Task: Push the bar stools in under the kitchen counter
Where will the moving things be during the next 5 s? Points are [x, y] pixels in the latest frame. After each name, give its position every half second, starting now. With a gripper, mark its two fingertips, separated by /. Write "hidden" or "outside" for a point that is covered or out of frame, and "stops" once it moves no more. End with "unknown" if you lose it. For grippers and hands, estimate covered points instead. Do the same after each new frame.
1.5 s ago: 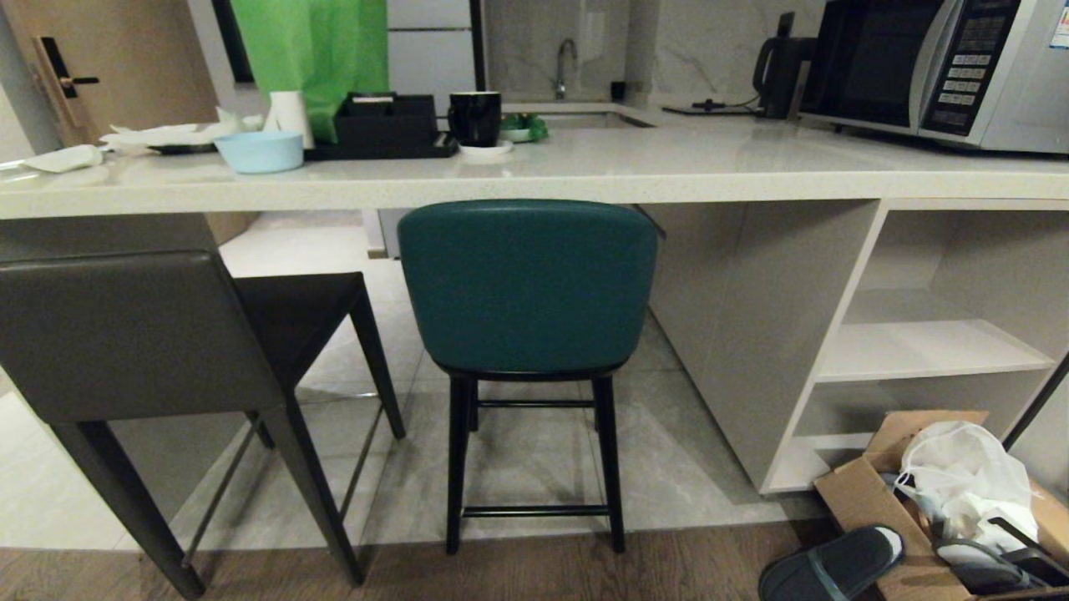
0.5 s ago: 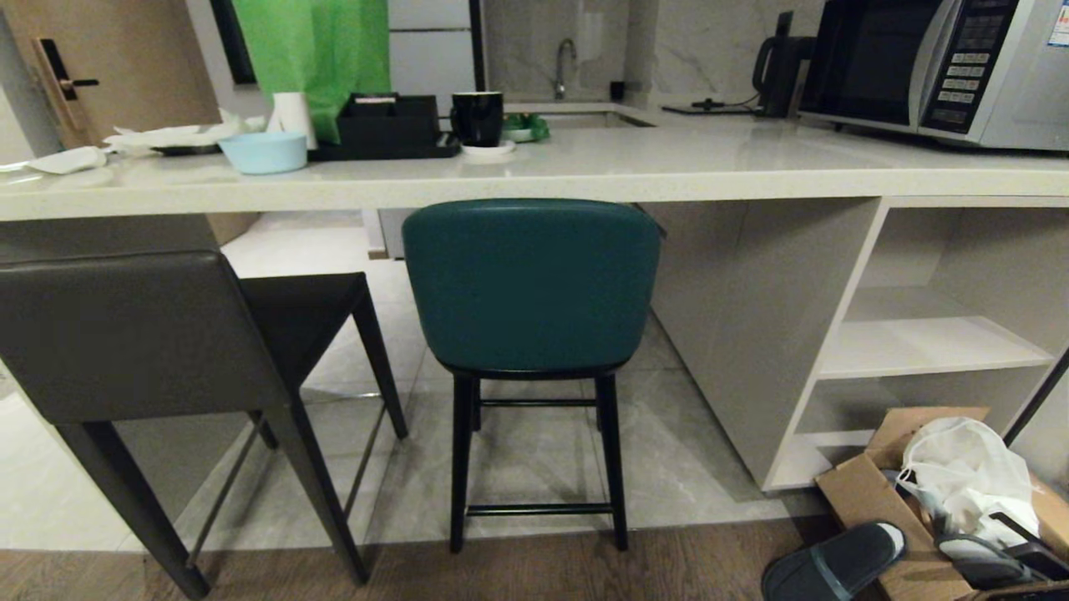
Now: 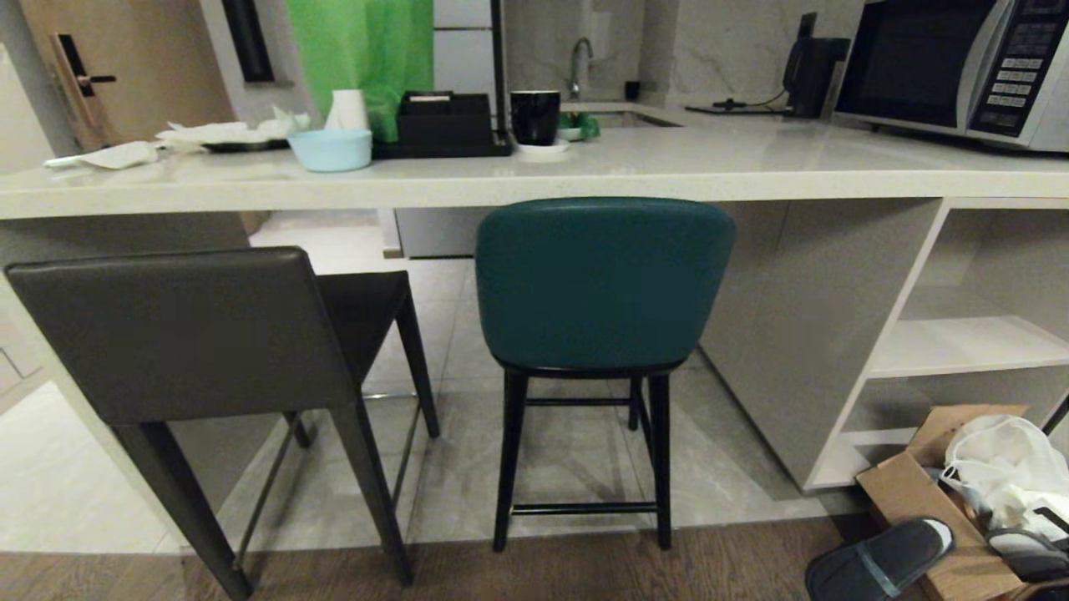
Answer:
gray leather bar stool: [244, 397] [295, 397] [345, 397] [404, 397] [470, 397] [517, 401] [519, 423] [518, 454] [516, 484] stops
teal leather bar stool: [598, 356] [653, 354] [708, 353] [756, 352] [798, 351] [833, 355] [858, 372] [888, 398] [919, 424] [927, 431] [927, 431]
robot's left gripper: outside outside outside outside outside outside outside outside outside outside [203, 448]/[206, 448]
robot's right gripper: outside outside outside outside outside outside outside outside outside outside [948, 435]/[950, 434]

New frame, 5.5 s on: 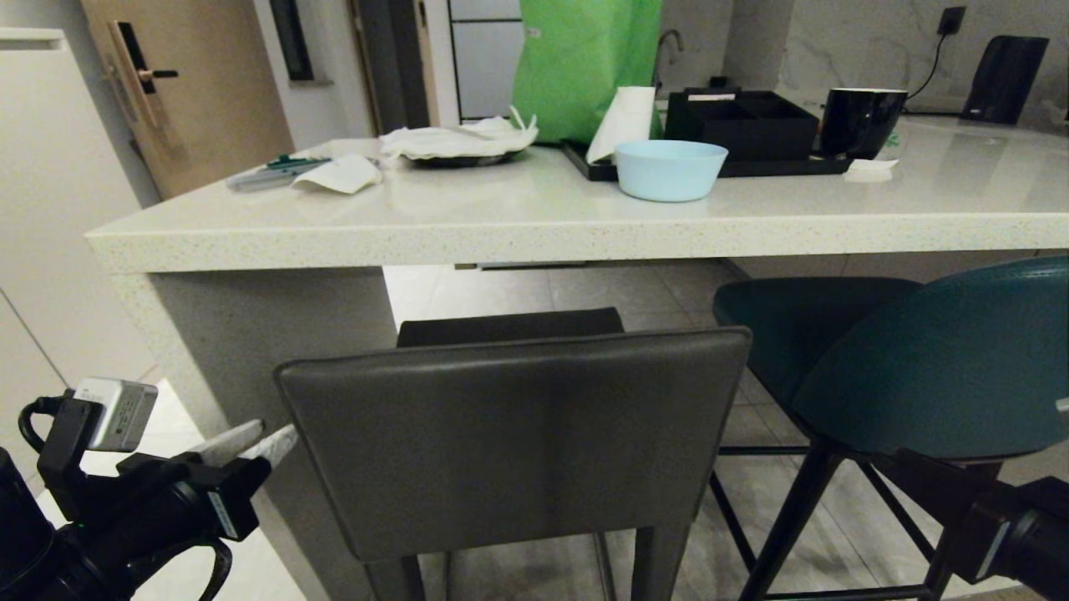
teal leather bar stool: [927, 431] [927, 431] [927, 431] [927, 431] [927, 431] [924, 428] [882, 384] [846, 350] [807, 320] [794, 310] [785, 305]
robot's left gripper: [261, 412]/[295, 416] [197, 415]/[241, 430] [267, 424]/[259, 495] [293, 410]/[287, 477] [348, 417]/[352, 480] [356, 424]/[361, 487] [376, 419]/[392, 482] [386, 420]/[403, 490] [379, 433]/[395, 508] [377, 430]/[400, 502] [345, 406]/[377, 462]
robot's right gripper: [875, 438]/[896, 433] [829, 486]/[854, 441] [808, 460]/[791, 386] [739, 434]/[729, 368] [683, 440]/[675, 374] [674, 451]/[667, 382] [666, 448]/[662, 379] [665, 449]/[661, 381] [669, 455]/[665, 384] [674, 455]/[668, 382] [703, 434]/[699, 367]

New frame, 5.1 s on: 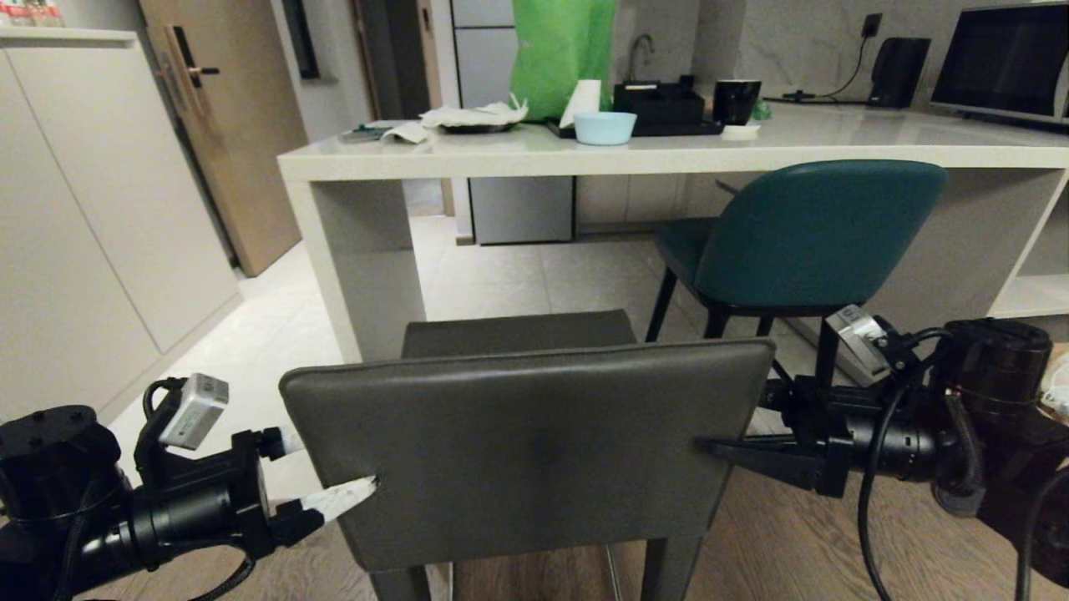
robot's left gripper: [339, 406]/[371, 461] [266, 418]/[296, 474] [138, 394]/[207, 409] [121, 353]/[221, 340] [160, 363]/[257, 357] [95, 392]/[198, 392] [23, 447]/[38, 449] outside outside outside outside
robot's right gripper: [713, 435]/[708, 368] [812, 461]/[801, 392] [890, 386]/[952, 355] [983, 296]/outside [1013, 303]/[1054, 304] outside outside outside outside outside outside

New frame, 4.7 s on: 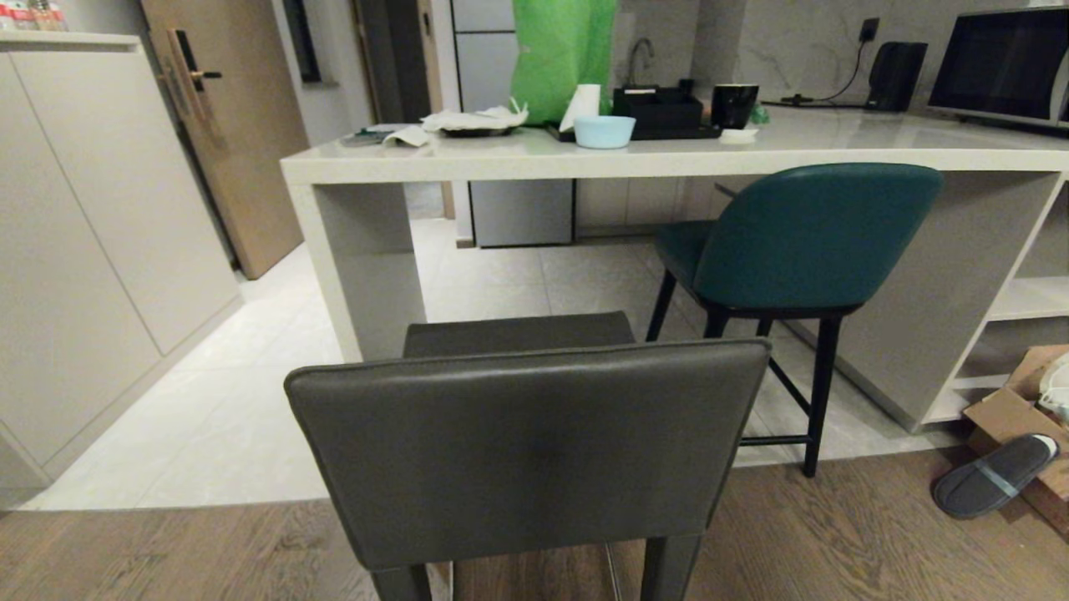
gray leather bar stool: [528, 506] [528, 506] [528, 506] [479, 504] [391, 500] [307, 495] [239, 488] [184, 481] [139, 476] [115, 488] [102, 505]
teal leather bar stool: [783, 304] [783, 304] [783, 304] [766, 307] [727, 308] [686, 309] [645, 310] [601, 311] [553, 312] [536, 317] [532, 334]

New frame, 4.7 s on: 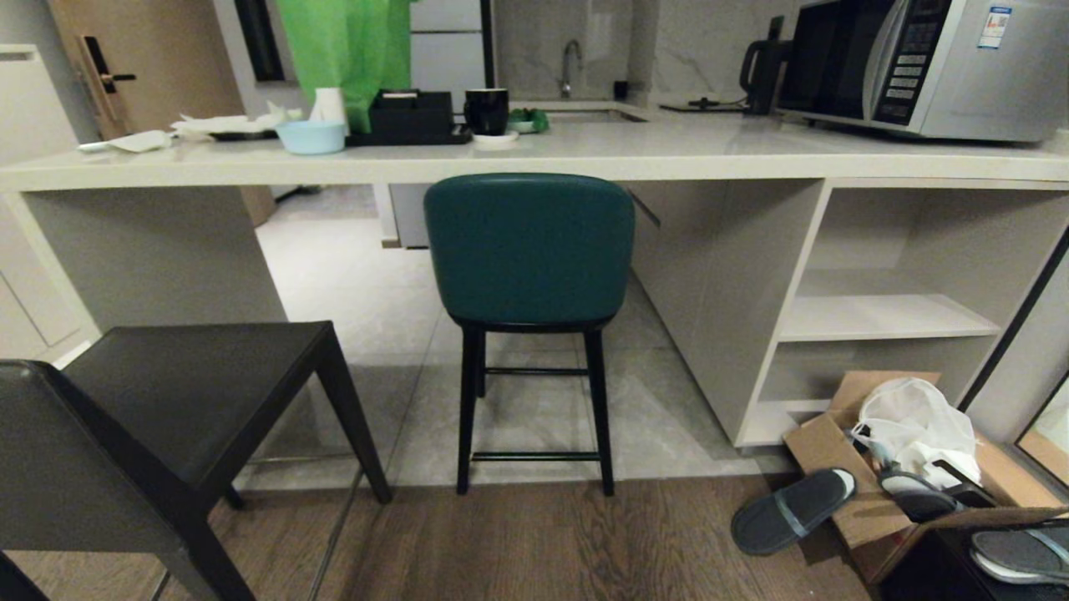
gray leather bar stool: [105, 494] [99, 514] [92, 534] [68, 577] [42, 598] hidden hidden hidden hidden hidden hidden
teal leather bar stool: [531, 319] [533, 347] [534, 376] [536, 424] [537, 479] [540, 536] [550, 559] stops
robot's left gripper: outside outside outside outside outside outside outside outside [117, 495]/[121, 495] [251, 419]/[254, 419] [313, 399]/[316, 399]
robot's right gripper: outside outside outside outside outside outside outside outside [1033, 452]/[1035, 452] [872, 407]/[874, 407] [765, 403]/[767, 403]

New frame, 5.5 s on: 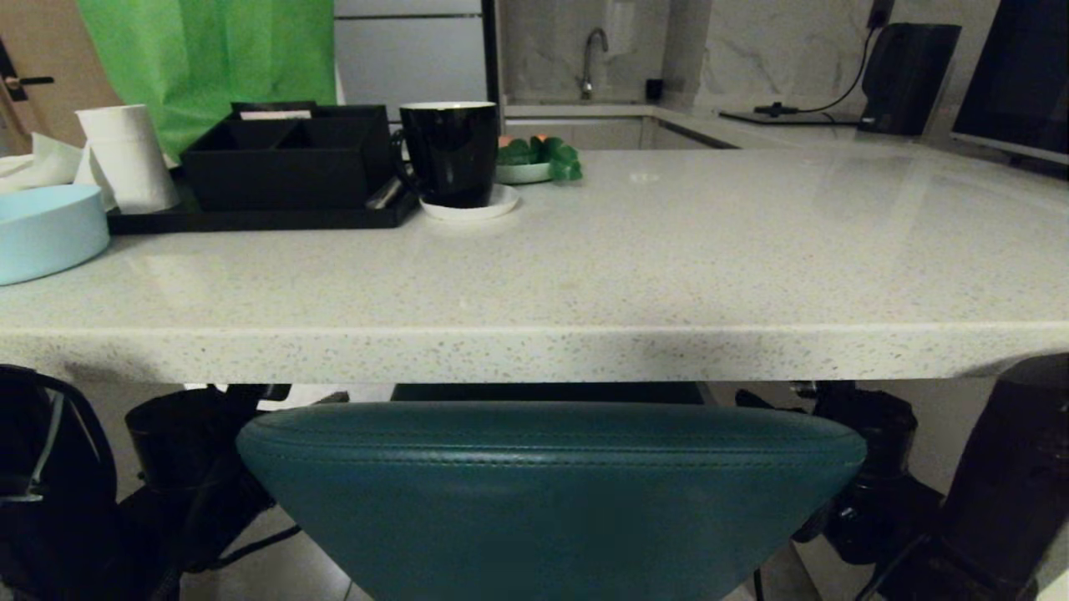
gray leather bar stool: hidden hidden hidden hidden [42, 598] [59, 581] [70, 568] stops
teal leather bar stool: [550, 559] [550, 561] [553, 559] [561, 539] [565, 514] [565, 507] [565, 507] [565, 504] [567, 500] [562, 496] [551, 496]
robot's left gripper: [342, 384]/[344, 384] [370, 385]/[372, 385] [374, 413]/[377, 413] [389, 416]/[392, 416] [394, 419]/[396, 420] [396, 420]/[399, 420] [398, 409]/[401, 409] [395, 383]/[398, 383] [369, 364]/[372, 364] [358, 376]/[360, 376] [355, 352]/[357, 352]
robot's right gripper: [738, 373]/[739, 373] [713, 373]/[715, 373] [713, 398]/[714, 398] [706, 404]/[707, 404] [704, 405]/[705, 405] [702, 408]/[704, 408] [703, 402]/[705, 402] [705, 376]/[706, 376] [734, 345]/[735, 345] [744, 361]/[745, 361] [727, 375]/[728, 375]

